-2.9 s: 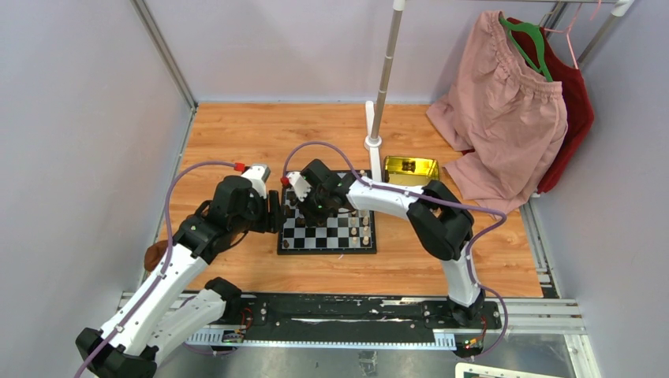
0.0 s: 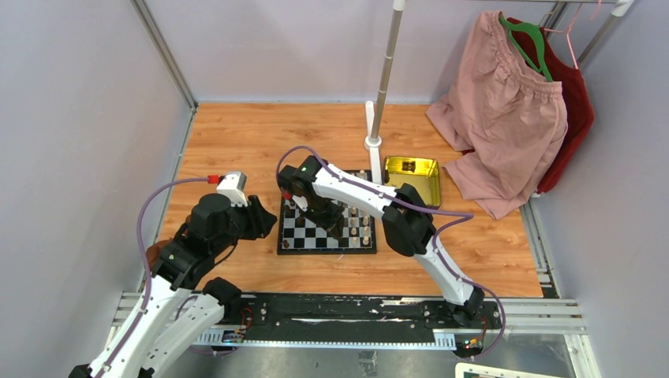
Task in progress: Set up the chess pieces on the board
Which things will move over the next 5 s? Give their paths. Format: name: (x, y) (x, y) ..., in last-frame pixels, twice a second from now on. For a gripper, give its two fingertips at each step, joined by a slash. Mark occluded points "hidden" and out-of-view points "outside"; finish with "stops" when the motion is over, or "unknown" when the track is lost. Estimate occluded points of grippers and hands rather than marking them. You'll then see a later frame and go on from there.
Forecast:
dark chess pawn: (337, 234) (337, 234) (337, 234) hidden (337, 239) (336, 238) (336, 237) (335, 233) (330, 226) (317, 221) (302, 231)
left gripper: (276, 220)/(261, 204) (276, 220)/(261, 204) (277, 220)/(261, 203) (278, 219)/(261, 200) (278, 219)/(261, 199) (278, 219)/(261, 198) (278, 219)/(261, 198) (278, 219)/(261, 198) (276, 219)/(260, 198) (271, 219)/(255, 199) (263, 220)/(248, 202)
right gripper: (334, 237)/(341, 233) (334, 237)/(341, 233) (333, 233)/(340, 230) (337, 243)/(343, 240) (336, 243)/(341, 240) (334, 240)/(339, 238) (334, 238)/(339, 236) (333, 234)/(338, 232) (327, 226)/(333, 224) (315, 221)/(320, 219) (300, 231)/(305, 229)

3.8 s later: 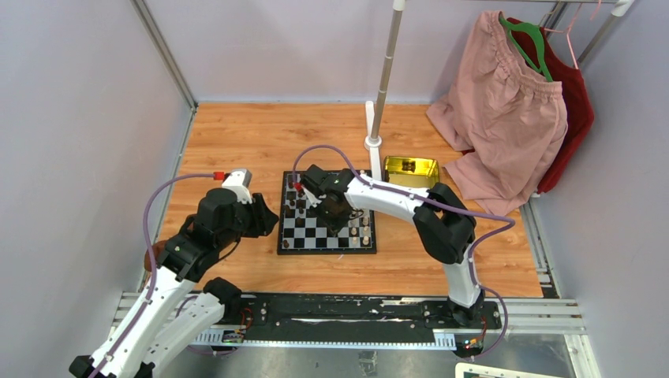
dark chess pawn: (334, 231) (323, 219) (308, 227) (300, 232) stops
left gripper: (278, 219)/(261, 198) (274, 218)/(258, 198) (267, 220)/(251, 201) (263, 220)/(248, 202) (263, 220)/(248, 202) (263, 220)/(248, 202) (264, 220)/(248, 200) (269, 212)/(250, 190) (275, 207)/(261, 180) (280, 204)/(271, 172) (284, 201)/(277, 167)
right gripper: (332, 232)/(338, 230) (321, 219)/(326, 217) (306, 227)/(311, 225) (299, 233)/(304, 231) (298, 233)/(303, 231) (298, 233)/(303, 231) (296, 231)/(305, 228) (306, 214)/(315, 211) (361, 188)/(369, 187) (389, 177)/(397, 177) (389, 183)/(397, 183)

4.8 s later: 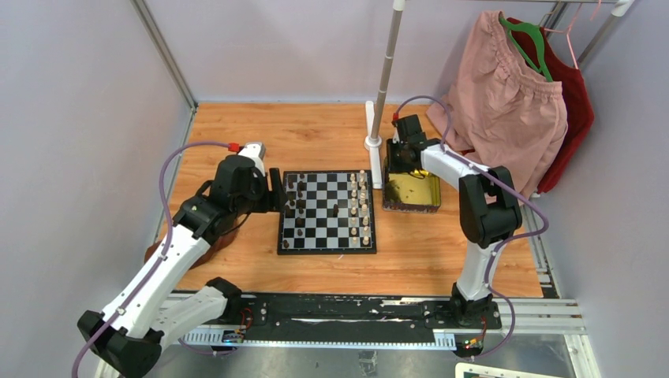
left gripper: (282, 204)/(275, 169) (286, 198)/(280, 165) (287, 197)/(281, 164) (288, 199)/(279, 168) (299, 200)/(285, 169) (313, 195)/(292, 165) (322, 192)/(293, 162) (319, 194)/(290, 169) (320, 194)/(295, 176) (318, 195)/(305, 186) (316, 192)/(310, 186)
right gripper: (389, 180)/(397, 180) (389, 187)/(397, 187) (390, 186)/(395, 186) (384, 174)/(390, 175) (355, 188)/(359, 191) (330, 201)/(334, 204) (322, 203)/(326, 206) (319, 201)/(323, 204) (316, 200)/(321, 204) stops

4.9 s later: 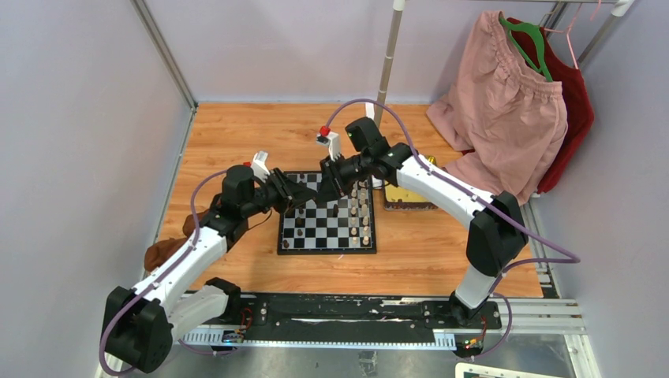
dark brown chess piece: hidden (315, 185) (309, 177) (307, 170) (306, 169) (305, 169) (305, 169) (303, 168) (301, 167) (296, 164) hidden
left gripper: (317, 194)/(310, 189) (312, 182)/(309, 177) (306, 178)/(304, 172) (304, 170)/(302, 166) (303, 167)/(301, 163) (302, 167)/(300, 163) (303, 166)/(301, 162) (303, 165)/(301, 162) (299, 164)/(297, 159) (283, 165)/(274, 156) (276, 177)/(239, 161)
right gripper: (314, 198)/(318, 203) (319, 187)/(323, 192) (315, 172)/(318, 177) (310, 166)/(312, 170) (309, 166)/(311, 171) (308, 167)/(310, 171) (306, 167)/(308, 171) (303, 166)/(305, 170) (301, 166)/(304, 170) (295, 168)/(298, 171) (288, 201)/(294, 201)

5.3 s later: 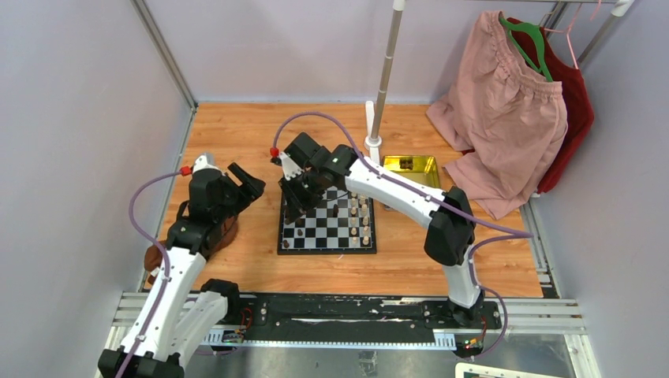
dark brown chess piece: (292, 218) (287, 225) (287, 227) stops
left gripper: (263, 187)/(232, 165) (250, 204)/(222, 178) (246, 207)/(219, 181) (245, 207)/(218, 182) (245, 207)/(217, 182) (245, 207)/(217, 182) (245, 206)/(218, 181) (252, 195)/(226, 167) (262, 186)/(241, 155) (278, 179)/(259, 147) (284, 176)/(263, 145)
right gripper: (291, 216)/(296, 215) (285, 224)/(291, 223) (285, 226)/(290, 225) (285, 226)/(290, 225) (285, 229)/(291, 228) (285, 230)/(292, 229) (285, 229)/(293, 228) (291, 214)/(299, 212) (323, 189)/(331, 187) (381, 164)/(391, 164) (391, 165)/(401, 168)

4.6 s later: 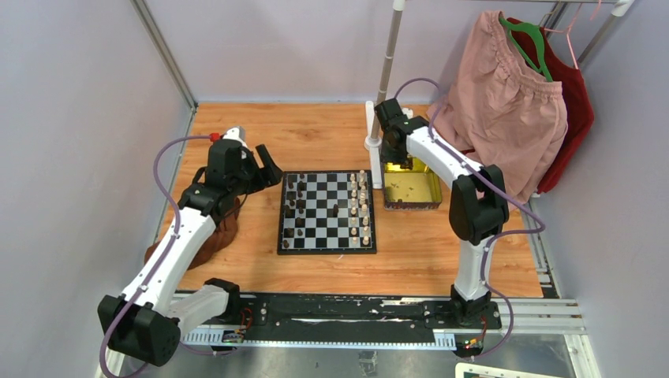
left gripper: (280, 178)/(260, 145) (286, 176)/(264, 145) (287, 178)/(266, 149) (288, 179)/(267, 150) (289, 180)/(268, 150) (289, 182)/(269, 152) (290, 184)/(269, 156) stops
right gripper: (388, 165)/(398, 165) (392, 165)/(402, 170) (395, 169)/(403, 174) (397, 170)/(404, 174) (402, 166)/(409, 169) (403, 164)/(411, 166) (403, 168)/(411, 169) (409, 171)/(416, 171) (422, 171)/(429, 171) (431, 171)/(438, 171) (436, 178)/(443, 180)

